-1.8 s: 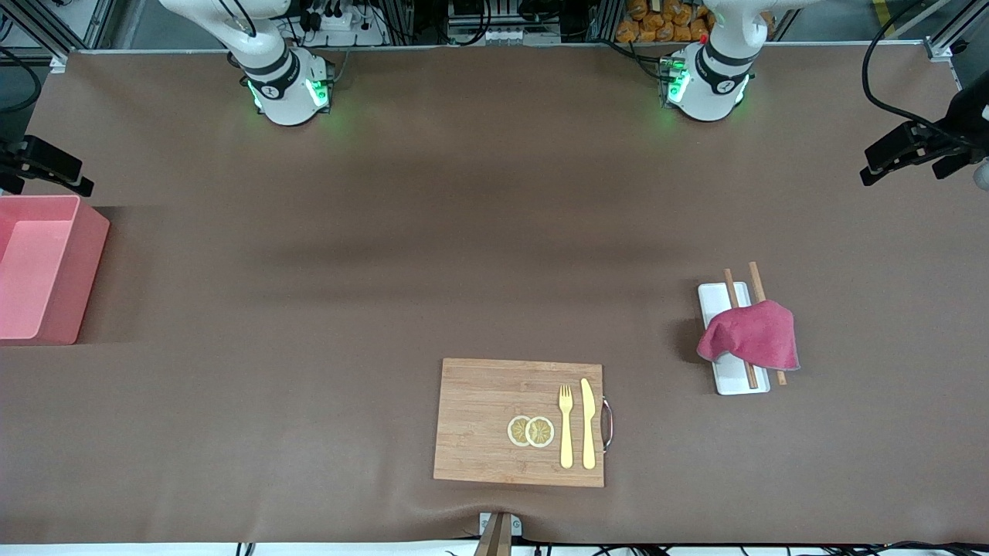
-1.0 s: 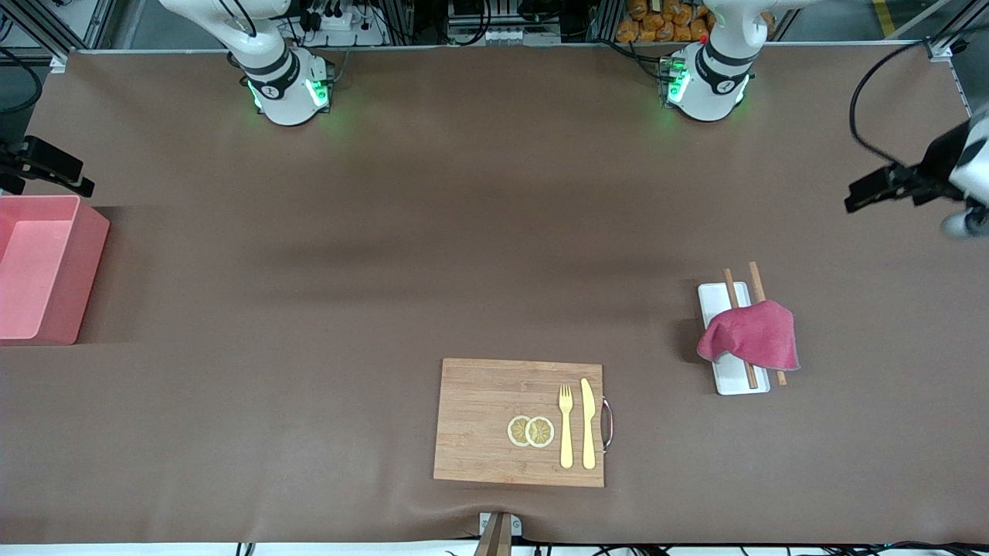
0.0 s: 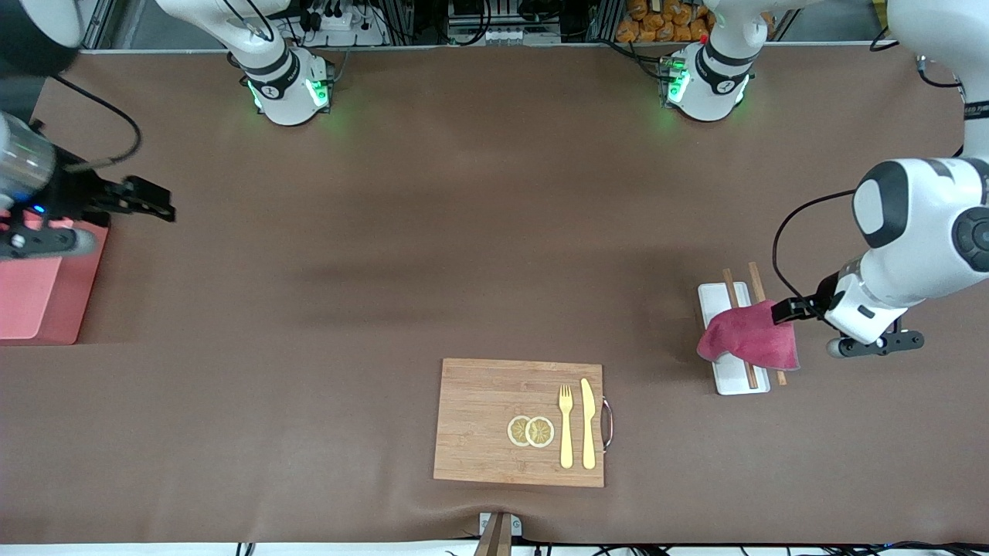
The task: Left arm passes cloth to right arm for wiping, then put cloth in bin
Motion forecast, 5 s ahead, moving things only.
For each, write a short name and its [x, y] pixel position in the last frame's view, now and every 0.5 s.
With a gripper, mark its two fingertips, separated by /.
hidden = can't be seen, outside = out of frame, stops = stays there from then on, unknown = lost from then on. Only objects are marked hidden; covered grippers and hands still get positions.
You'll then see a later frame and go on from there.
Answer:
pink cloth: [751, 334] [751, 334] [751, 334] [750, 334] [738, 334] [667, 325] [541, 308] [474, 300] [461, 293] [452, 295] [361, 310]
robot's left gripper: [777, 319]/[819, 314] [770, 331]/[803, 327] [764, 332]/[791, 329] [769, 334]/[777, 333] [768, 334]/[770, 334] [664, 324]/[666, 324] [550, 302]/[551, 300] [480, 292]/[481, 290] [465, 285]/[465, 283] [468, 296]/[470, 280] [530, 315]/[540, 270]
robot's right gripper: [110, 221]/[170, 216] [204, 277]/[259, 265] [256, 291]/[306, 280] [289, 289]/[332, 294] [353, 264]/[389, 281] [387, 254]/[424, 276] [415, 264]/[439, 300] [431, 283]/[444, 322] [449, 286]/[459, 308] [441, 298]/[441, 299] [373, 307]/[374, 308]

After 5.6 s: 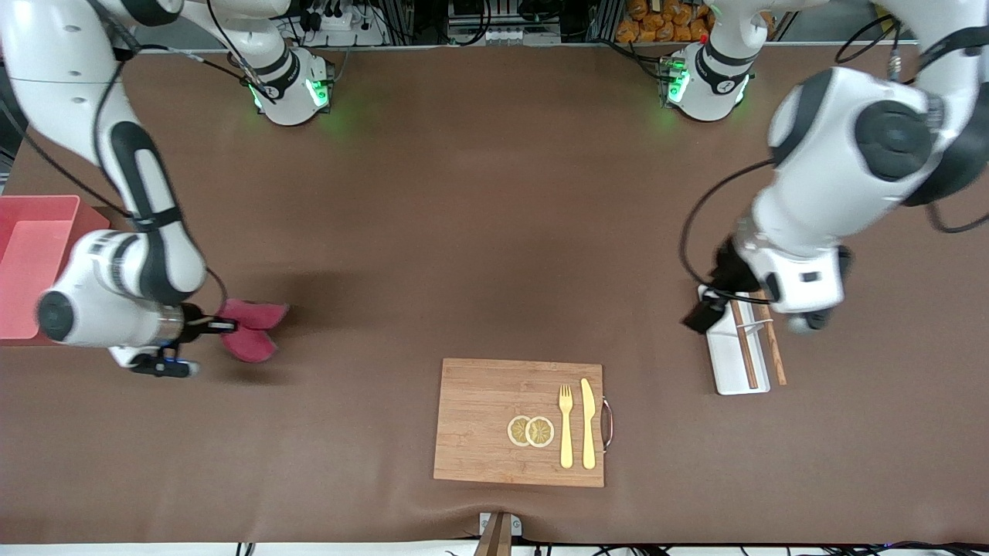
pink cloth: [250, 327] [150, 310] [115, 299] [167, 308] [246, 314] [217, 296] [153, 271] [89, 246] [14, 229] [5, 246] [31, 272]
robot's left gripper: [690, 323]/[714, 279] [796, 311]/[832, 274] [830, 280]/[880, 255] [854, 249]/[915, 233] [852, 235]/[916, 223] [858, 224]/[921, 211] stops
robot's right gripper: [230, 325]/[231, 325] [123, 311]/[124, 311] [96, 293]/[97, 293] [159, 306]/[160, 306] [243, 318]/[244, 318] [340, 316]/[341, 316] [279, 267]/[280, 266] [91, 238]/[92, 238] outside outside outside

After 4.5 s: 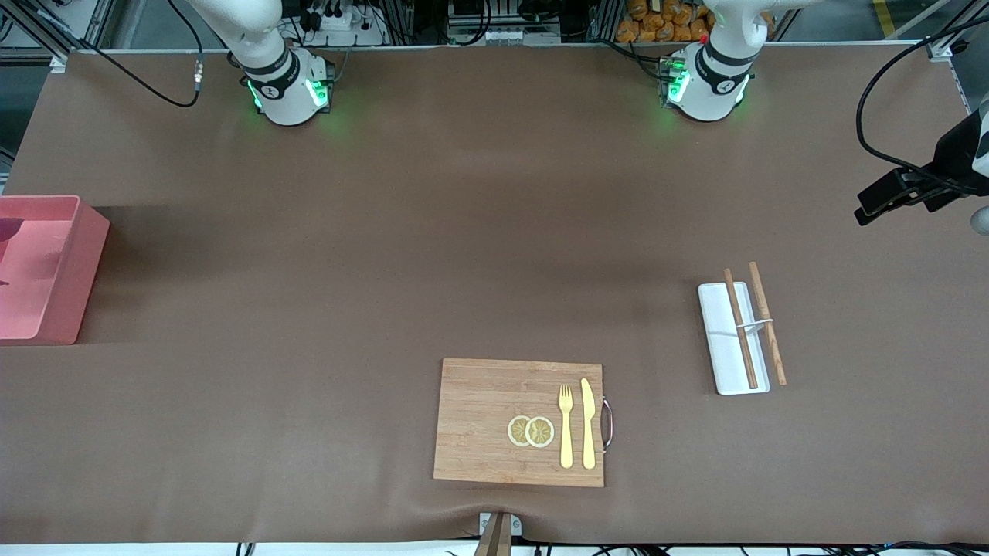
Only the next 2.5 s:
pink cloth: [3, 244] [31, 272] stops
robot's right gripper: outside outside outside/[31, 275] [44, 252]/[107, 247] [51, 190]/[111, 191] [33, 170]/[92, 177]

